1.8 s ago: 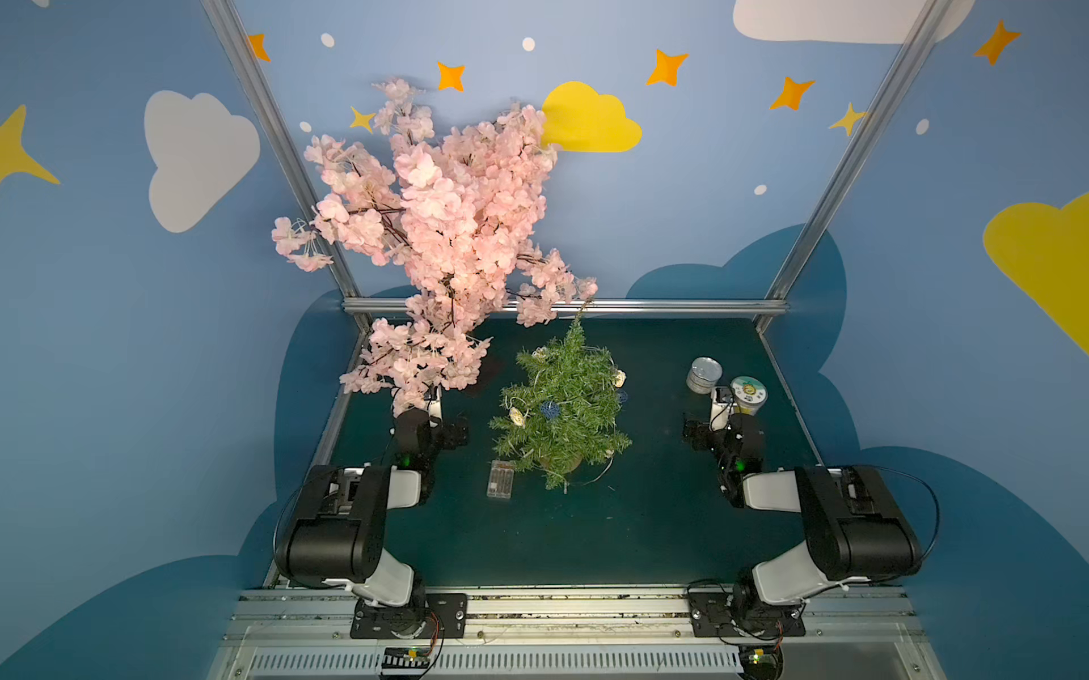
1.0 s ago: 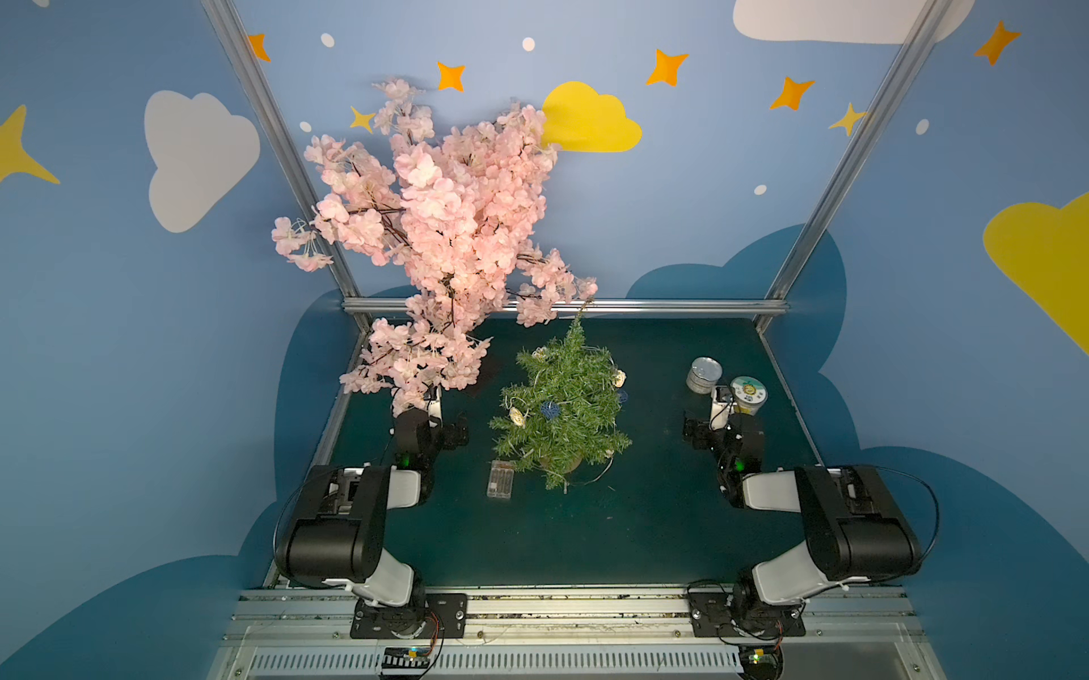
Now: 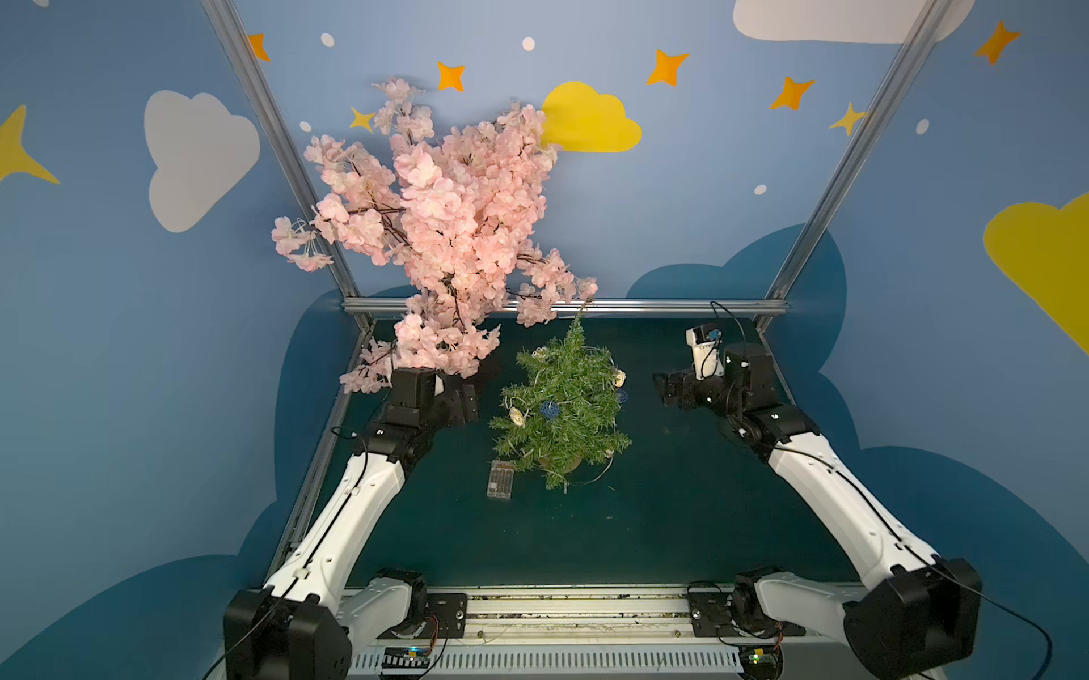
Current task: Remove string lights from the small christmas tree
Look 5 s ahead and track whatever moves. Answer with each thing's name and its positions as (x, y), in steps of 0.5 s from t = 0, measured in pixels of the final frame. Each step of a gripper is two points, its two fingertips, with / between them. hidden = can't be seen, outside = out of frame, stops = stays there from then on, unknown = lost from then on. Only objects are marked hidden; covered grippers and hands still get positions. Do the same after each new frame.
left gripper: (476, 391)/(476, 410) (488, 406)/(488, 424) (499, 422)/(499, 439) (511, 437)/(511, 454) (511, 437)/(511, 454) (511, 437)/(511, 454) (512, 437)/(512, 454) (514, 435)/(514, 452) (525, 390)/(525, 404) (547, 336)/(545, 345) (568, 314)/(565, 327)
right gripper: (655, 377)/(655, 394) (606, 384)/(610, 401) (558, 391)/(564, 407) (509, 398)/(519, 413) (536, 400)/(544, 414) (563, 403)/(568, 415) (606, 387)/(608, 393) (650, 342)/(650, 347) (623, 292)/(625, 297) (593, 259)/(595, 264) (576, 241)/(577, 245)

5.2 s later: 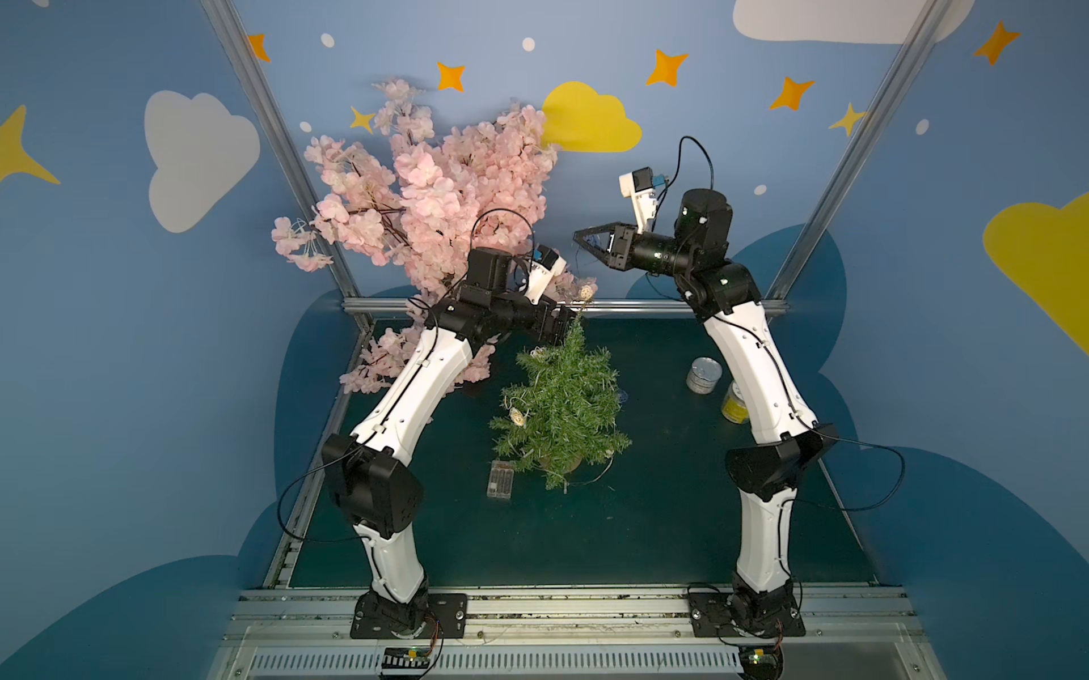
string lights with rattan balls: (546, 396) (546, 396) (548, 399) (548, 398) (545, 400) (541, 404) (533, 410) (528, 411) (522, 411) (496, 418) (486, 430)
left gripper: (575, 316)/(570, 331) (579, 312)/(574, 327) (603, 311)/(597, 321) (612, 308)/(605, 313) (602, 303)/(598, 307) (582, 297)/(580, 300) (533, 297)/(531, 300) (495, 333)/(493, 336) (478, 323)/(476, 327) (453, 328)/(451, 331) (442, 364)/(440, 368)
right gripper: (573, 235)/(573, 238) (571, 233)/(571, 238) (570, 234)/(570, 238) (570, 235)/(570, 239) (570, 238)/(571, 244) (567, 245)/(569, 252) (550, 265)/(552, 272) (528, 293)/(531, 298) (554, 295)/(558, 301) (567, 310)/(570, 317) (579, 339)/(581, 347)

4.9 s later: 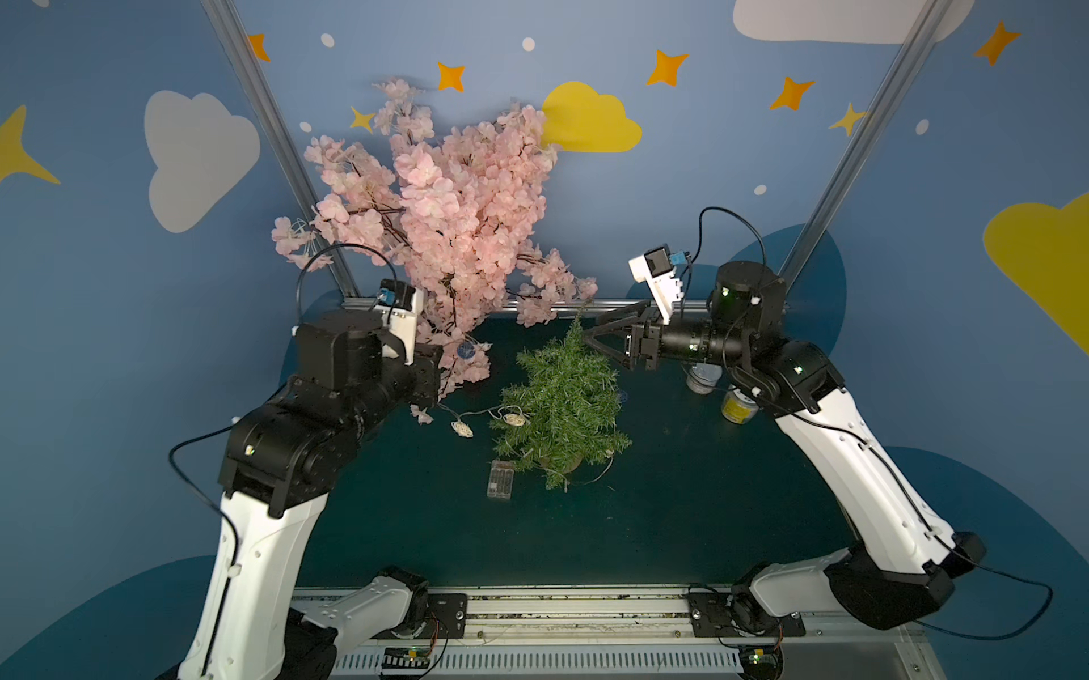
string lights with rattan balls: (488, 422) (475, 464) (478, 457) (478, 446) (482, 452) (530, 473) (565, 485) (628, 477) (667, 438) (672, 394) (676, 355)
left gripper: (441, 360)/(439, 364) (446, 381)/(444, 386) (456, 394)/(454, 399) (460, 384)/(459, 390) (460, 378)/(458, 385) (480, 390)/(479, 398) (500, 402)/(500, 411) (512, 407)/(512, 417) (518, 407)/(518, 418) (527, 390)/(526, 402) (531, 377)/(529, 389)
right gripper: (580, 331)/(582, 338) (575, 371)/(578, 382) (539, 469)/(544, 478) (476, 489)/(484, 498) (457, 467)/(462, 477) (521, 454)/(523, 460) (576, 453)/(578, 459) (645, 435)/(647, 440) (700, 365)/(702, 370) (720, 287)/(721, 292) (744, 217)/(744, 222)

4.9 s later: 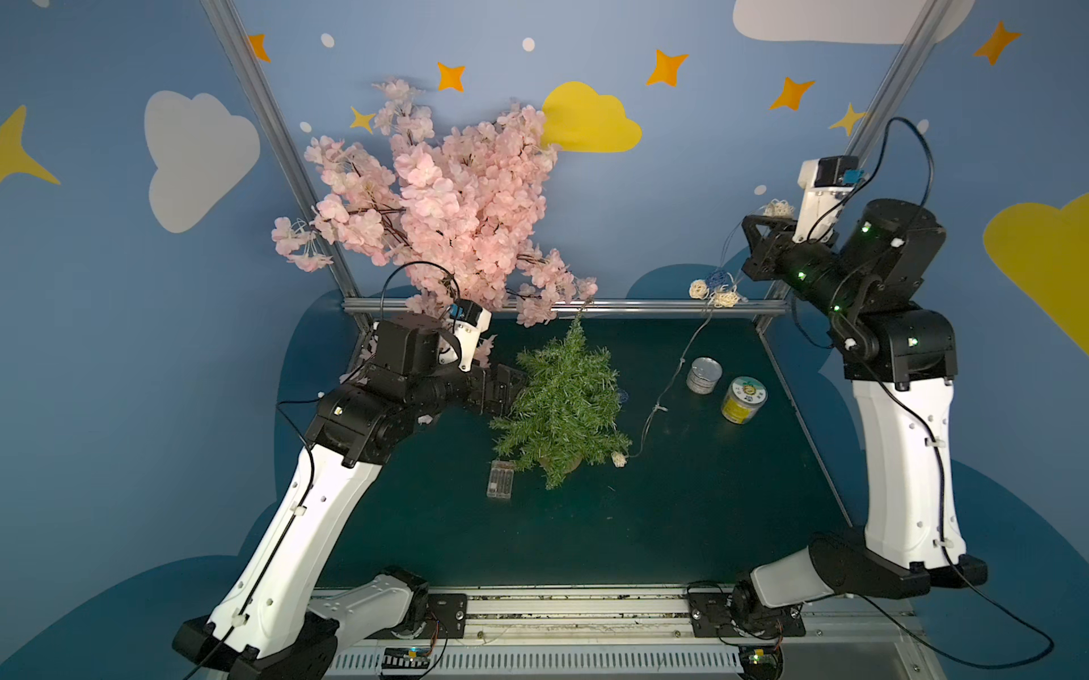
string lights with rattan balls: (676, 357) (676, 345) (659, 338) (642, 320) (632, 301) (628, 295) (625, 291) (620, 294) (620, 302) (616, 322) (598, 340)
left gripper: (531, 377)/(529, 389) (531, 377)/(529, 389) (555, 319)/(552, 328) (588, 304)/(584, 311) (619, 303)/(614, 309) (638, 307)/(633, 315) (644, 301)/(642, 307) (644, 297)/(642, 301) (631, 279)/(630, 282) (607, 264)/(606, 267) (589, 270)/(587, 273)
right gripper: (744, 218)/(744, 223) (747, 211)/(747, 216) (702, 206)/(703, 211) (668, 181)/(668, 186) (652, 151)/(651, 156) (648, 140)/(646, 146) (644, 134)/(642, 139) (640, 141)/(638, 146) (653, 163)/(651, 168) (665, 201)/(664, 208) (650, 243)/(651, 252)

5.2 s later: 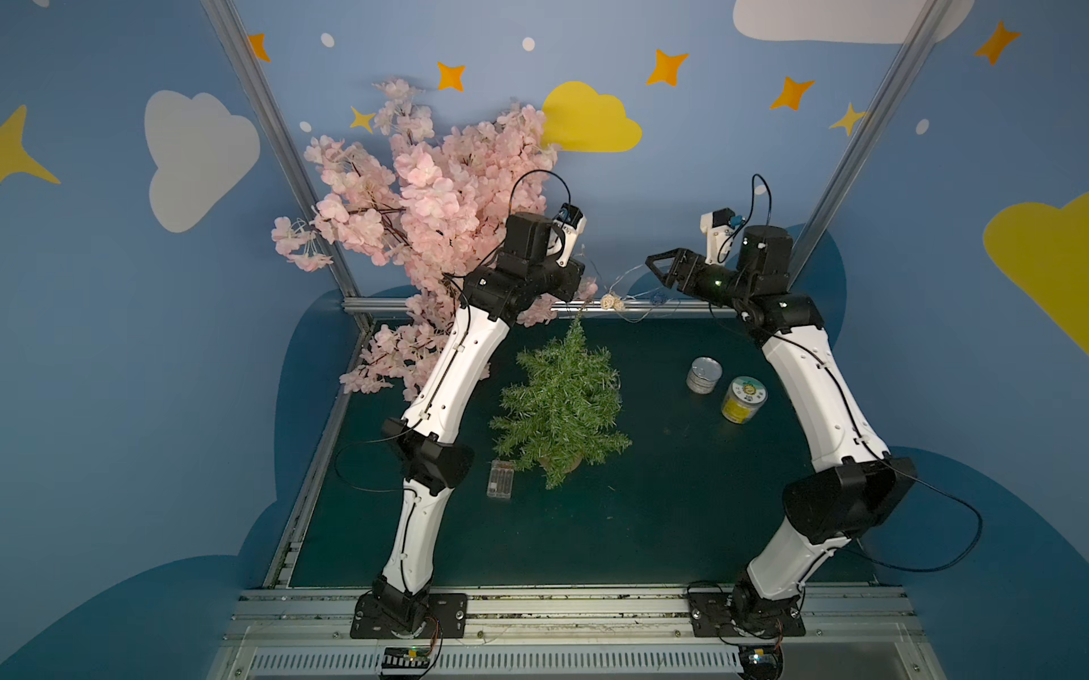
string lights with rattan balls: (592, 342) (573, 355) (555, 365) (528, 376) (512, 380) (503, 385) (502, 379) (529, 343) (526, 347) (504, 371) (500, 405)
left gripper: (584, 267)/(582, 270) (580, 263)/(578, 267) (570, 267)/(568, 270) (516, 294)/(514, 297) (482, 302)/(480, 305) (463, 306)/(462, 309) (485, 294)/(483, 298) (558, 240)/(556, 243) (536, 226)/(533, 229) (492, 265)/(488, 269) (487, 331)/(484, 334)
right gripper: (647, 257)/(648, 265) (652, 277)/(653, 284) (626, 284)/(628, 291) (626, 306)/(628, 313) (619, 327)/(620, 334) (622, 334)/(624, 341) (620, 342)/(622, 349) (628, 347)/(630, 354) (636, 348)/(638, 355) (630, 354)/(631, 360) (630, 363)/(632, 370)

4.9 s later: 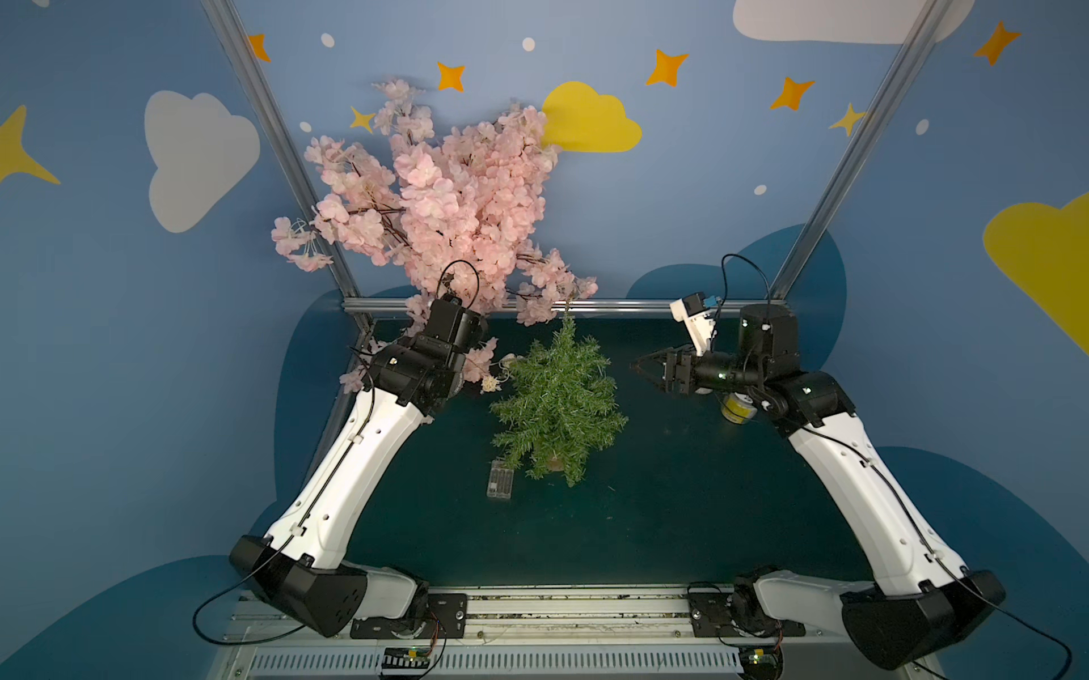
string lights with rattan balls: (499, 403) (504, 413) (501, 417) (496, 425) (489, 427) (488, 432) (477, 442) (466, 452) (481, 465) (495, 478) (507, 488)
left gripper: (483, 323)/(480, 326) (502, 362)/(499, 365) (489, 362)/(485, 365) (468, 377)/(465, 380) (460, 403)/(457, 406) (454, 358)/(452, 361) (442, 381)/(440, 384) (431, 403)/(429, 406) (444, 415)/(442, 419) (457, 427)/(456, 432) (468, 437)/(466, 442)
right gripper: (630, 362)/(631, 369) (633, 369)/(635, 376) (634, 370)/(636, 377) (631, 371)/(633, 378) (625, 372)/(627, 379) (629, 373)/(631, 380) (634, 374)/(636, 382) (640, 376)/(641, 384) (623, 387)/(625, 398) (606, 399)/(609, 411) (592, 408)/(596, 422)

